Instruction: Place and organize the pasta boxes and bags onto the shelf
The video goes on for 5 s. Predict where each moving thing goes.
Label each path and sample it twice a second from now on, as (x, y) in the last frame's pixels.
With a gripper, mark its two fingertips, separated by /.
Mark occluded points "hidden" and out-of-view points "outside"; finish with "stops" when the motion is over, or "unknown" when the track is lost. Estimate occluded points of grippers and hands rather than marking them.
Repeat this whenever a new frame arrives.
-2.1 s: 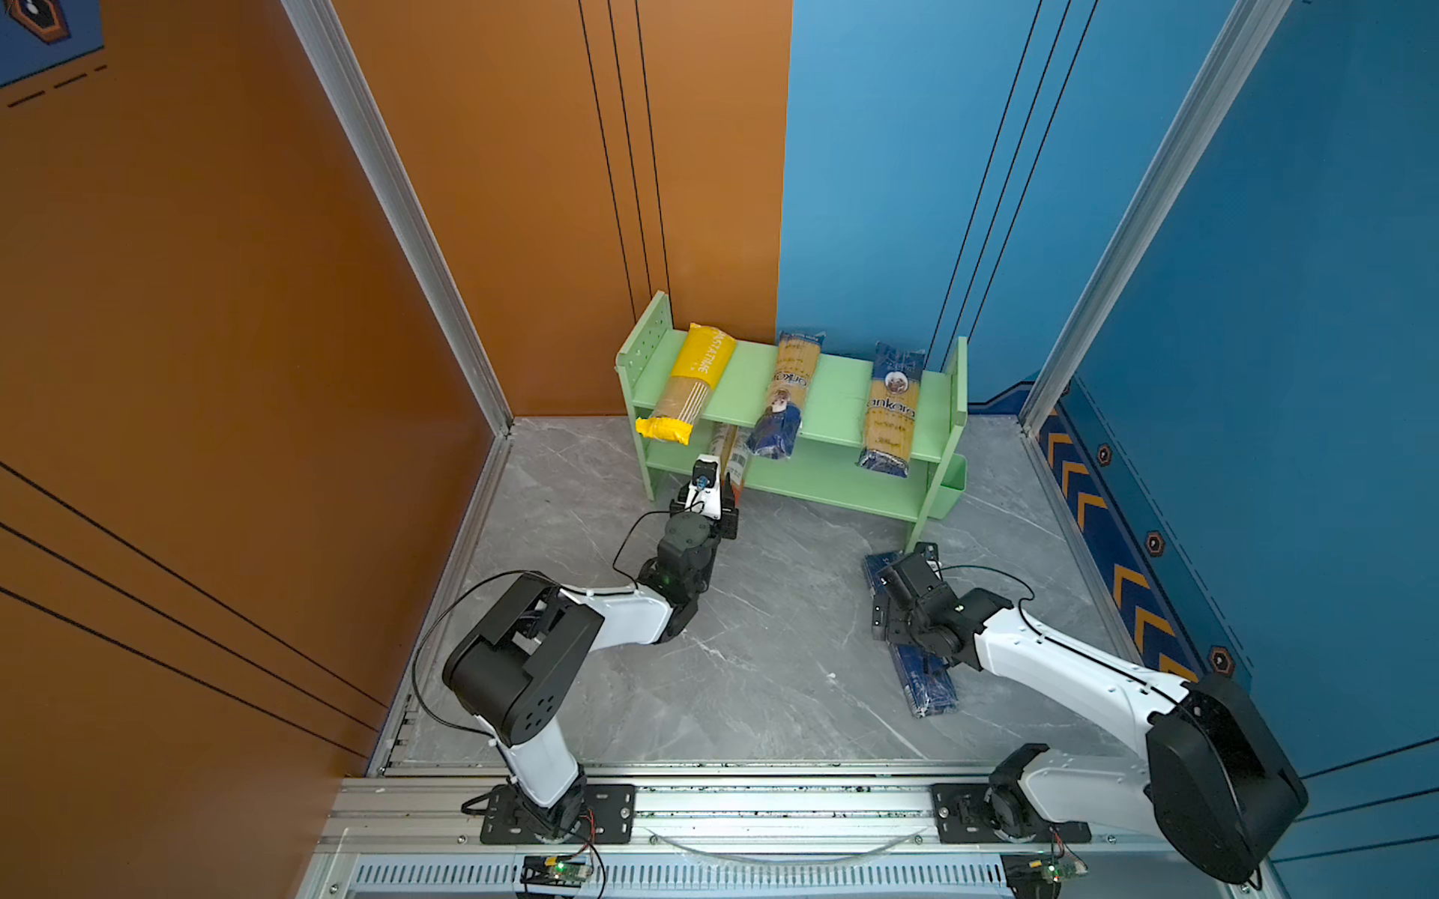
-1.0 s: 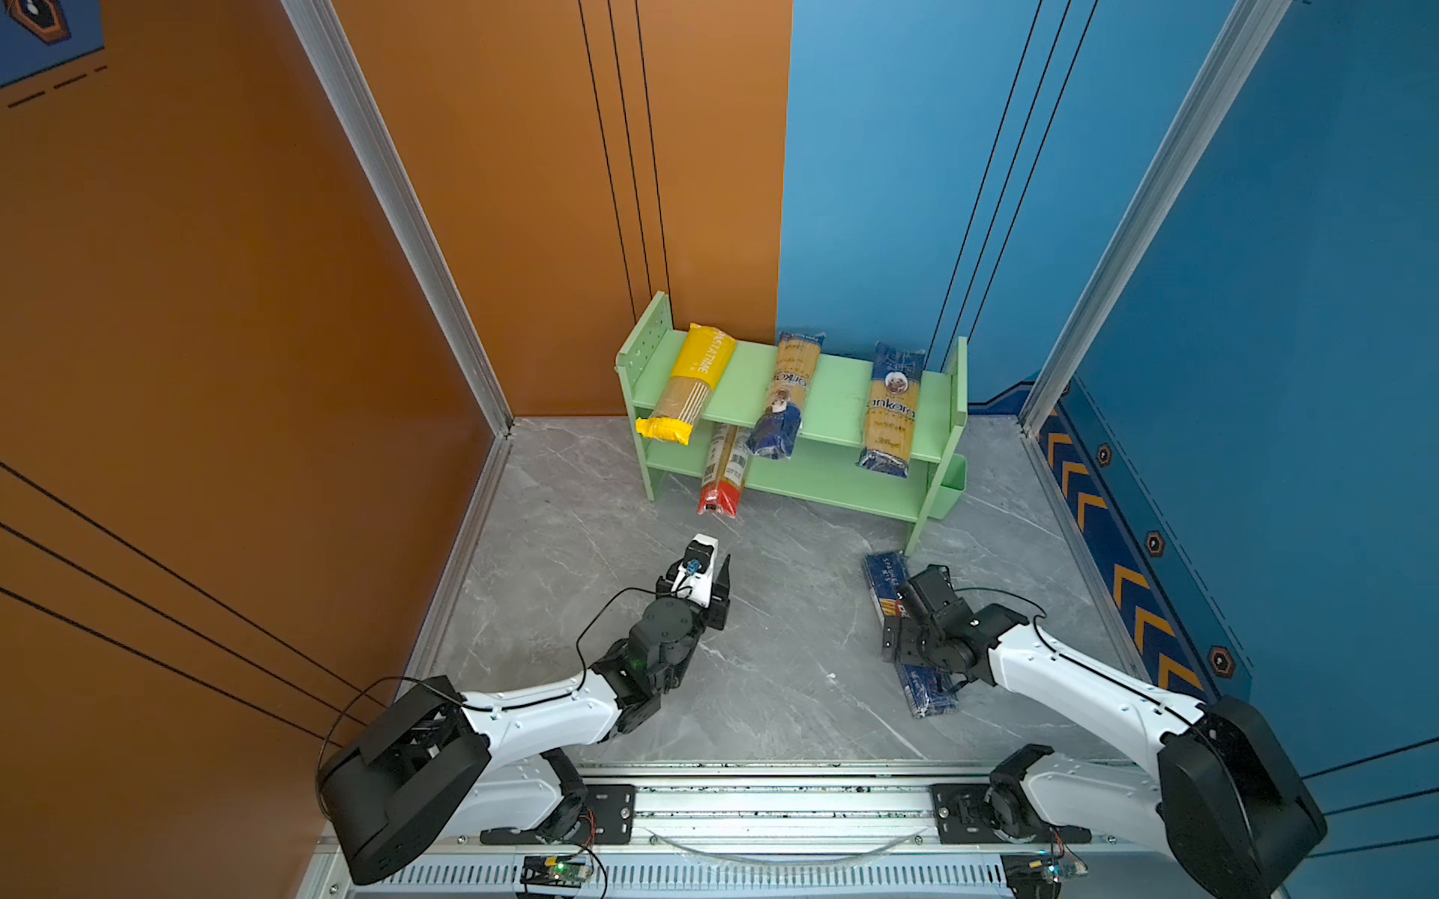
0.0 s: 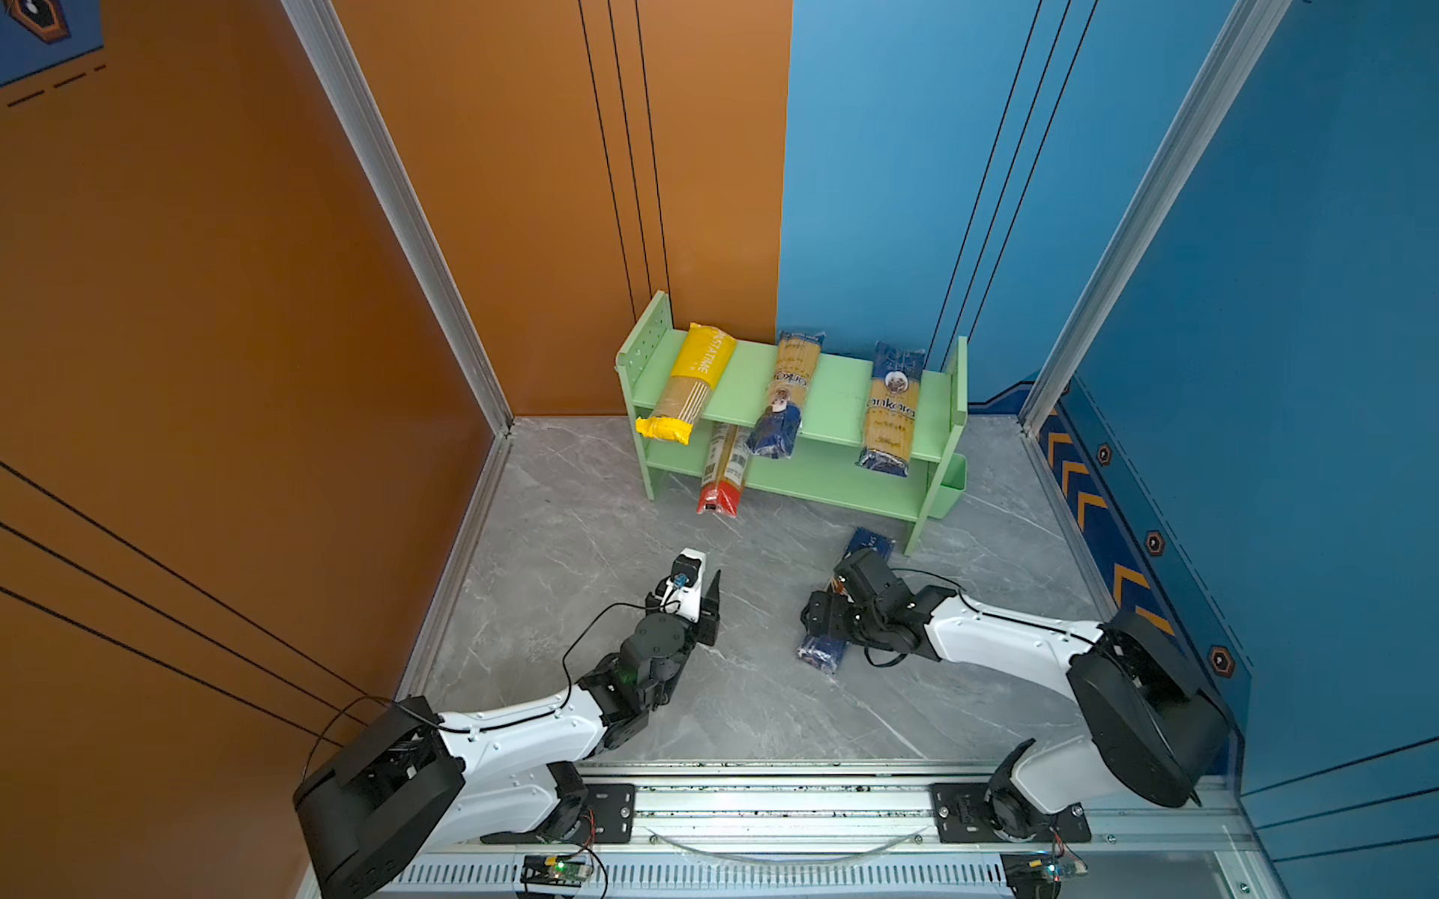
blue Barilla spaghetti box: (845, 602) (838, 597) (832, 592) (827, 589) (826, 589) (820, 581) stops
robot's left gripper: (693, 566)/(719, 574) (696, 572)/(728, 584) (704, 576)/(741, 594) (718, 583)/(759, 613) (729, 589)/(767, 624) (732, 591)/(768, 627) (734, 596)/(767, 635) (748, 588)/(779, 628) (751, 584)/(782, 621) stops
robot's right gripper: (806, 617)/(856, 627) (794, 606)/(845, 615) (857, 616)/(913, 629) (858, 626)/(914, 640) (846, 624)/(901, 635) (823, 604)/(877, 614) (830, 602)/(886, 611) (860, 600)/(916, 612) (871, 602)/(927, 617) stops

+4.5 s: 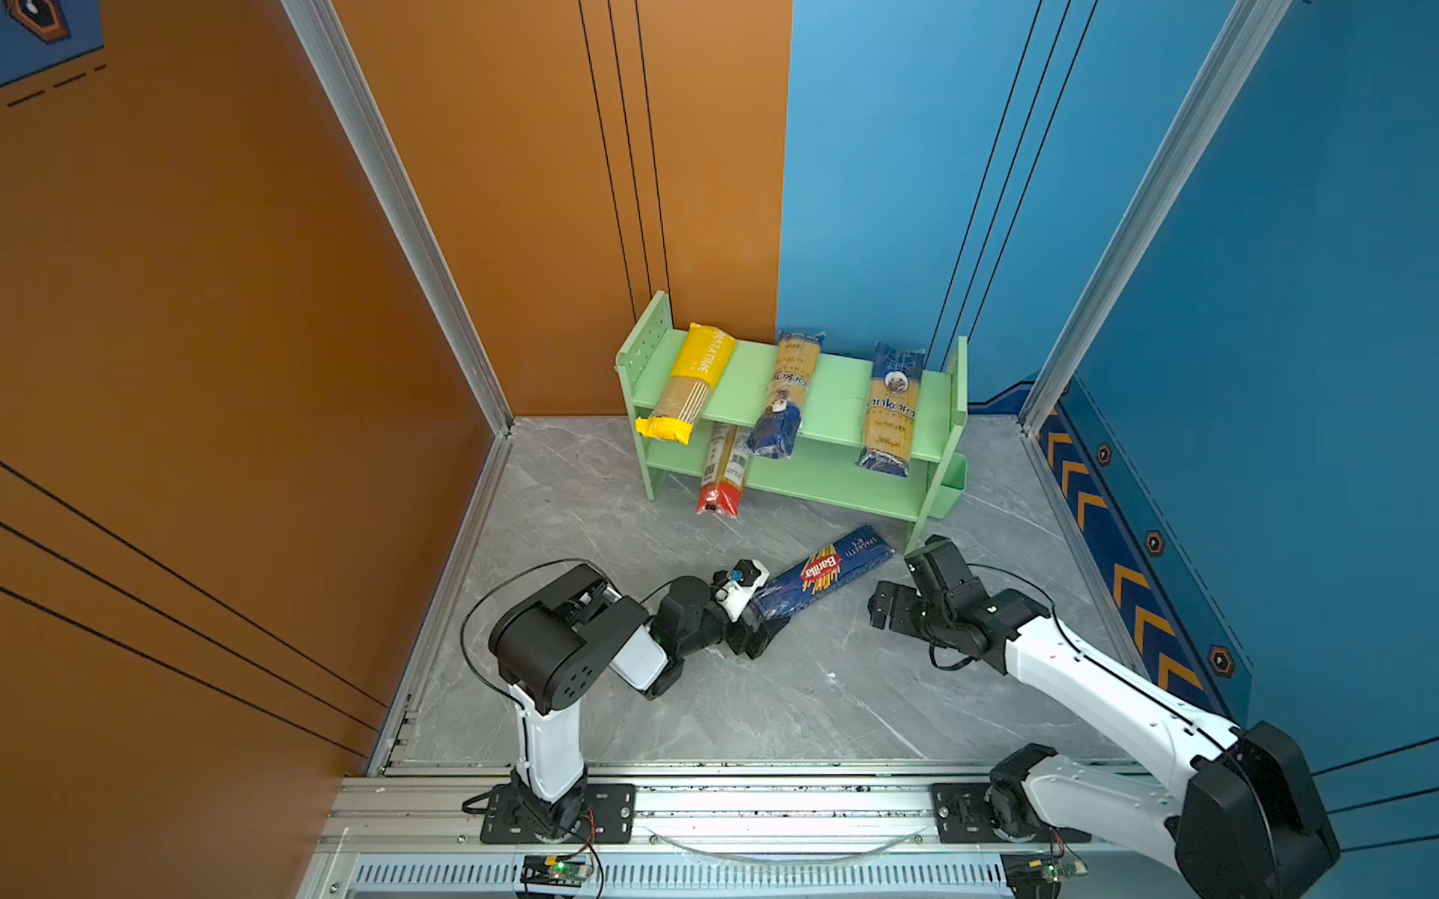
robot's left gripper: (756, 582)/(787, 619) (761, 582)/(791, 618) (763, 586)/(793, 620) (765, 585)/(793, 617) (771, 591)/(788, 609) (773, 591)/(785, 604) (760, 601)/(774, 612) (759, 617)/(775, 629) stops

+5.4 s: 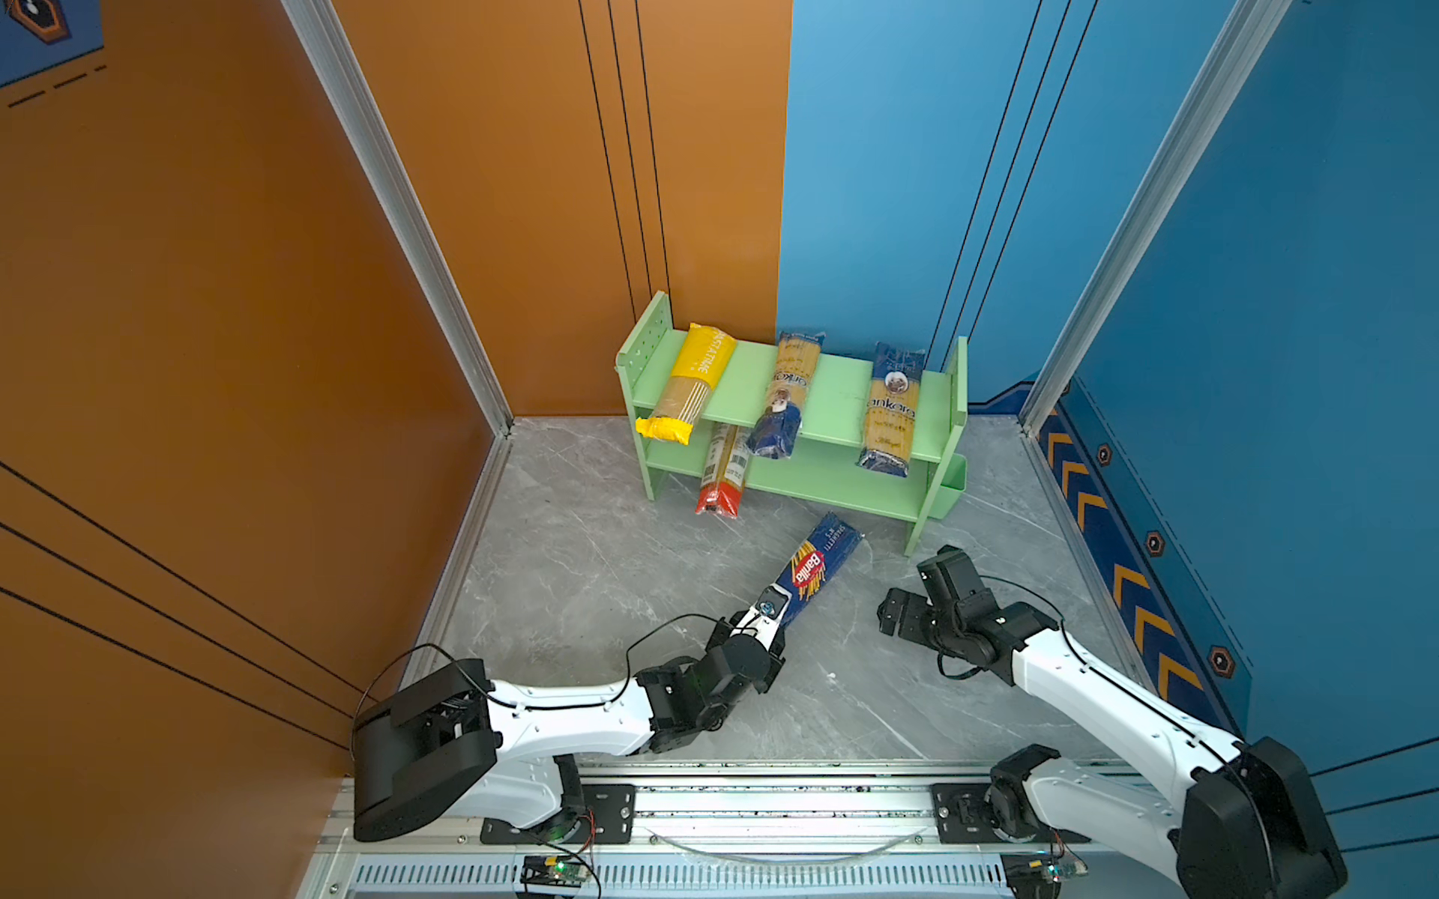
blue Barilla spaghetti box: (805, 573) (802, 570) (803, 559) (809, 535) (809, 504) (807, 482) (818, 474) (824, 469) stops
robot's left gripper: (764, 610)/(783, 623) (761, 609)/(781, 623) (762, 598)/(782, 612) (762, 582)/(783, 594) (776, 550)/(799, 560) (773, 528)/(795, 535) (787, 513)/(808, 520) (799, 508)/(820, 515) (805, 495)/(826, 501) (800, 493)/(820, 499) (796, 486)/(816, 492)

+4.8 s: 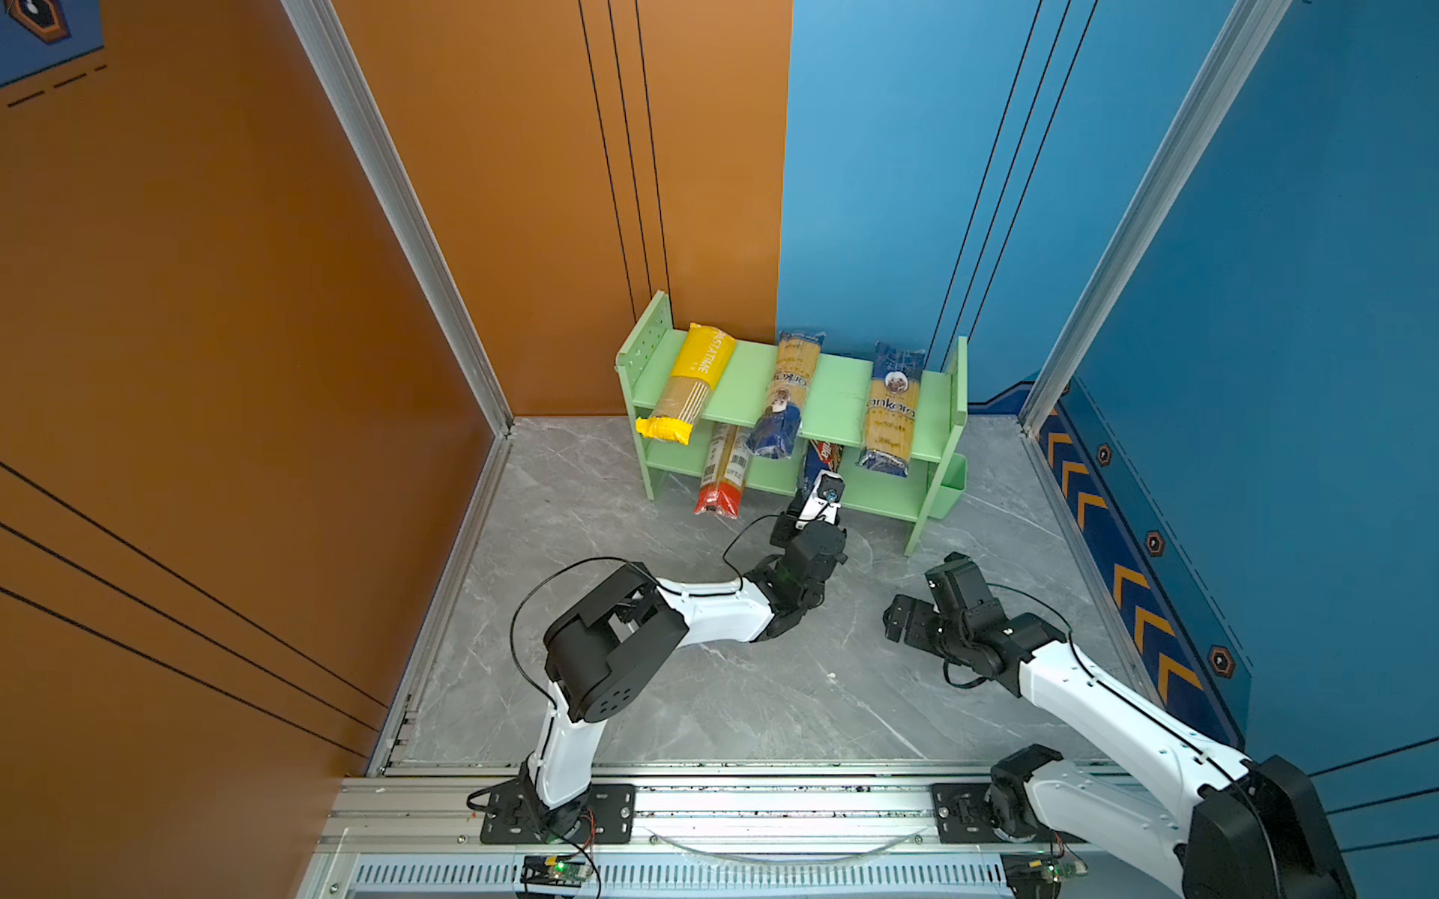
robot's left gripper: (800, 489)/(820, 495) (796, 482)/(816, 488) (799, 487)/(818, 492) (801, 483)/(821, 488) (803, 485)/(822, 491) (804, 486)/(823, 492) (804, 486)/(824, 492) (806, 477)/(831, 484) (804, 470)/(837, 477) (800, 490)/(840, 501) (778, 517)/(834, 537)

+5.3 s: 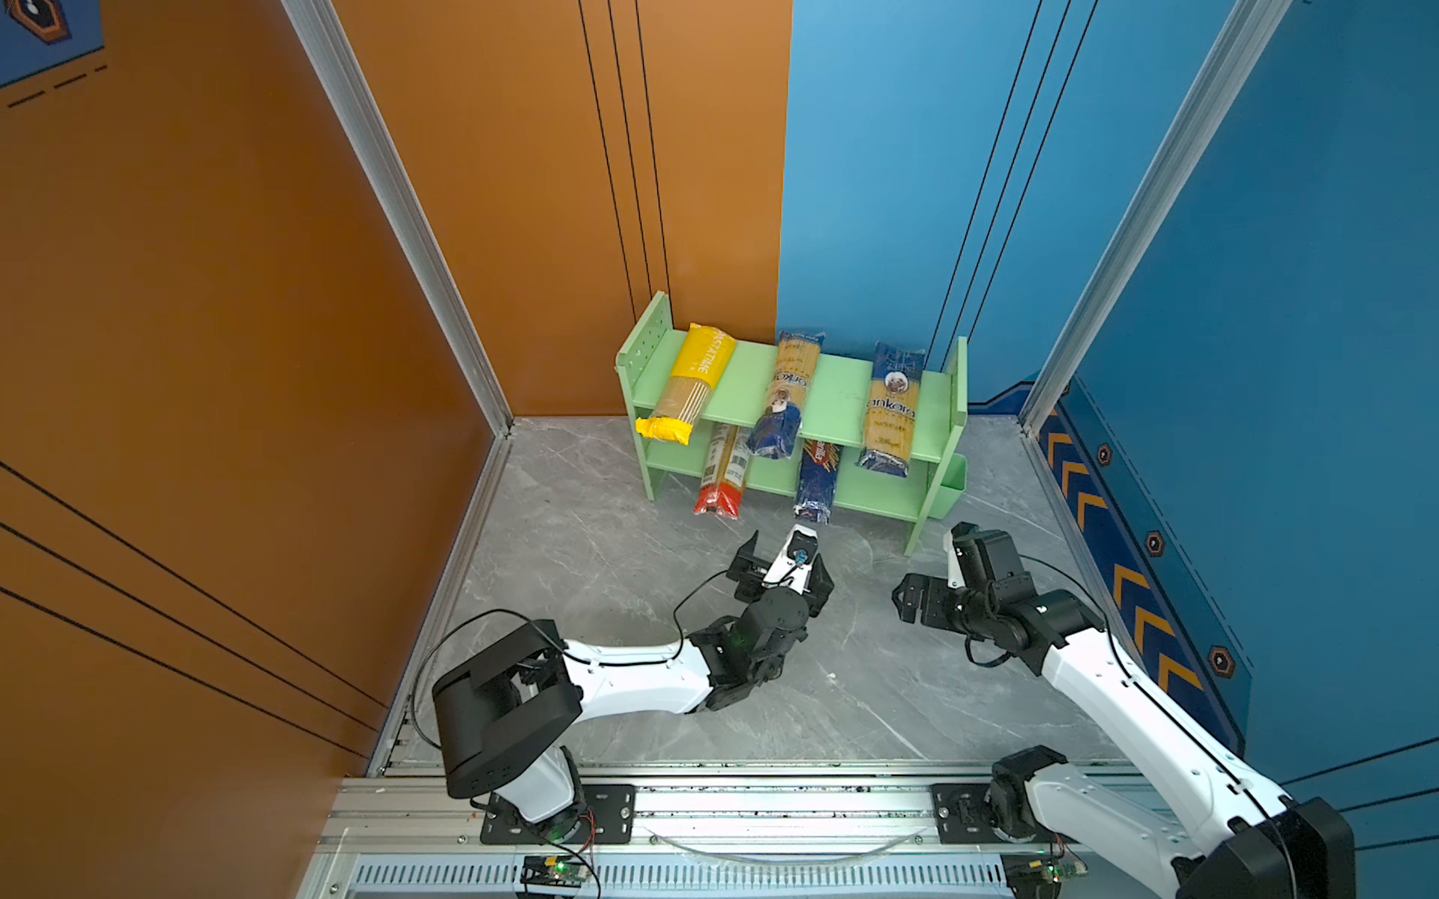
robot's left gripper: (760, 534)/(817, 557) (706, 544)/(762, 570) (625, 532)/(685, 547) (571, 542)/(630, 544) (559, 553)/(616, 551) (564, 544)/(620, 543) stops
robot's right gripper: (897, 596)/(954, 607) (897, 584)/(954, 587) (919, 565)/(975, 574) (924, 545)/(981, 553) (915, 545)/(971, 547) (915, 548)/(968, 549) (924, 537)/(976, 540) stops

